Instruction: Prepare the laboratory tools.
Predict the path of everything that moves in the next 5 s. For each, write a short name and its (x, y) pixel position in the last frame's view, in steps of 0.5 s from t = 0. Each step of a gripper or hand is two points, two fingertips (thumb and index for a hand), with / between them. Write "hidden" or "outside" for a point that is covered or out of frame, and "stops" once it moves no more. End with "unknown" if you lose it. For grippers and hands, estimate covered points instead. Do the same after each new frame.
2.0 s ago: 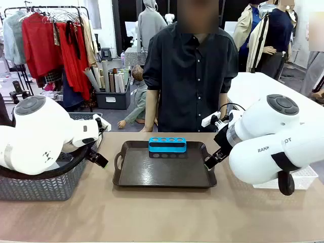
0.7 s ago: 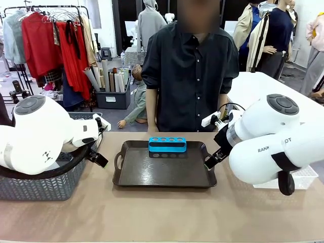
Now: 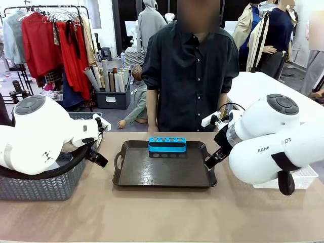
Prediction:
hand on the right: outside outside outside outside outside outside outside outside outside (222, 135)/(227, 140) (244, 147)/(254, 151)
robot's left gripper: (106, 166)/(90, 156) (109, 158)/(94, 147) (101, 142)/(90, 127) (86, 132)/(77, 116) (90, 133)/(81, 117) (92, 137)/(84, 121) (101, 121)/(95, 112) (101, 117)/(95, 106) stops
robot's right gripper: (222, 155)/(206, 167) (214, 158)/(198, 169) (213, 143)/(198, 152) (225, 120)/(211, 128) (227, 117)/(213, 126) (227, 118)/(212, 126) (231, 111)/(219, 119) (236, 103)/(226, 111) stops

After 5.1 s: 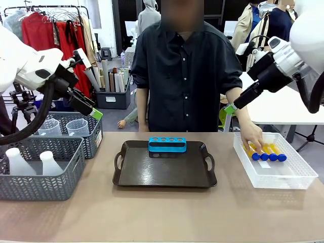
yellow test tube with blue cap: (251, 151) (254, 145) (253, 134) (233, 106) (198, 75) (185, 38) (182, 20) (181, 31) (179, 43) (178, 71) (179, 114)
hand on the right: (249, 149)/(260, 153) (252, 143)/(262, 146) (253, 132)/(262, 134) (238, 99)/(241, 101) (200, 67)/(196, 62) (188, 25)/(181, 23) (187, 6)/(179, 6) (185, 17)/(178, 16) (183, 29)/(176, 26) (181, 58)/(175, 56) (180, 104)/(176, 104)
robot's left gripper: (100, 117)/(94, 105) (76, 113)/(63, 105) (50, 115)/(33, 109) (48, 116)/(29, 111) (51, 120)/(32, 115) (57, 121)/(37, 119) (55, 127)/(35, 125) (54, 134)/(34, 133) (54, 138)/(35, 137) (50, 139)/(40, 139) (46, 137)/(43, 137)

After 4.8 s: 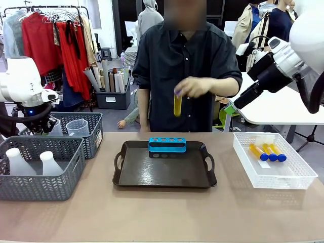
yellow test tube with blue cap: (178, 103) (180, 131) (181, 139) stops
orange test tube with blue cap: (259, 152) (259, 152) (259, 152) (259, 152) (259, 152) (259, 152) (259, 152) (255, 145) (233, 111) (210, 77) (191, 48)
clear plastic measuring cup: (51, 132) (49, 122) (49, 100) (53, 86) (59, 77) (60, 76) (61, 76) (68, 80) (97, 94) (126, 109) (156, 127)
hand on the right: (180, 93)/(175, 92) (181, 122)/(178, 123) (183, 123)/(187, 128) (198, 120)/(203, 123) (214, 129)/(216, 134) (228, 137)/(234, 142) (242, 144)/(253, 149) (250, 143)/(263, 147) (230, 107)/(238, 107) (210, 72)/(213, 68) (192, 39)/(190, 32)
robot's left gripper: (47, 139)/(43, 139) (45, 130)/(42, 130) (42, 106)/(39, 106) (45, 90)/(42, 89) (47, 81)/(45, 80) (48, 82)/(45, 81) (48, 82)/(45, 81) (51, 82)/(48, 81) (65, 81)/(63, 80) (105, 102)/(104, 100) (141, 127)/(141, 124)

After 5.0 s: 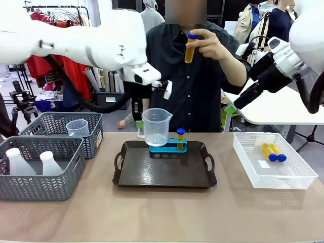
orange test tube with blue cap: (191, 48) (184, 36) (175, 12) (174, 4) (173, 4) (172, 7) (174, 31) hidden hidden (173, 139) (173, 139)
clear plastic measuring cup: (156, 127) (176, 141) (184, 146) (183, 144) (185, 151) (185, 158) stops
hand on the right: (192, 39)/(190, 32) (190, 25)/(180, 32) (181, 2)/(172, 1) outside outside outside (177, 18)/(176, 9) (173, 92)/(170, 93) (174, 102)/(177, 107) (175, 112)/(185, 120) (208, 116)/(215, 121)
robot's left gripper: (141, 127)/(141, 124) (161, 139)/(162, 137) (170, 145)/(170, 143) (169, 143)/(169, 141) (172, 151)/(172, 149) (171, 157)/(172, 155) (171, 158)/(172, 151) (168, 150)/(171, 136) (156, 134)/(158, 120) (127, 110)/(125, 96) (102, 99)/(89, 89)

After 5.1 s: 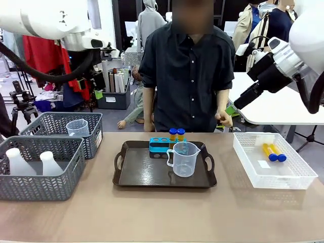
yellow test tube with blue cap: (269, 152) (269, 152) (269, 152) (253, 135) (225, 106) (197, 77) (181, 53) (177, 32) (172, 7) (172, 7) (169, 34)
white plastic conical flask: (52, 169) (52, 169) (52, 169) (52, 169) (52, 169) (52, 169) (52, 169) (52, 169) (52, 169) (52, 165) (54, 145)
hand on the right: (216, 117)/(222, 121) (227, 118)/(232, 122) (252, 137)/(262, 140) (247, 127)/(257, 129) (223, 99)/(227, 99) (199, 70)/(198, 68) (183, 45)/(179, 41) (181, 22)/(176, 25) (177, 1)/(169, 1) outside outside
robot's left gripper: (98, 97)/(84, 89) (94, 96)/(77, 89) (95, 97)/(78, 90) (82, 105)/(60, 103) (77, 125)/(53, 126) (64, 139)/(39, 142) (62, 149)/(37, 151) (62, 160)/(37, 161) (59, 162)/(42, 163) (57, 163)/(45, 163) (59, 157)/(48, 158)

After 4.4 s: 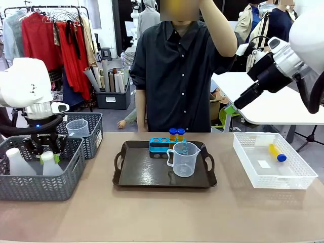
yellow test tube with blue cap: (173, 1) (170, 28) (166, 56) (163, 86) (162, 117) (163, 135) (164, 139) stops
white plastic conical flask: (52, 169) (53, 149) (55, 128) (57, 107) (62, 86) (65, 77) (65, 76) (65, 76) (76, 78) (103, 95) (129, 116)
hand on the right: outside outside outside (167, 75)/(162, 74) (165, 108)/(160, 110) (167, 125)/(163, 129) (180, 116)/(187, 122) (208, 128)/(212, 134) (215, 131)/(220, 136) (242, 140)/(251, 144) (268, 150)/(281, 154)
robot's left gripper: (57, 163)/(45, 163) (58, 160)/(47, 161) (57, 137)/(45, 138) (60, 97)/(49, 97) (66, 74)/(54, 73) (68, 67)/(57, 65) (68, 66)/(57, 65) (68, 66)/(57, 65) (77, 68)/(66, 66) (112, 83)/(103, 82) (134, 109)/(125, 106)

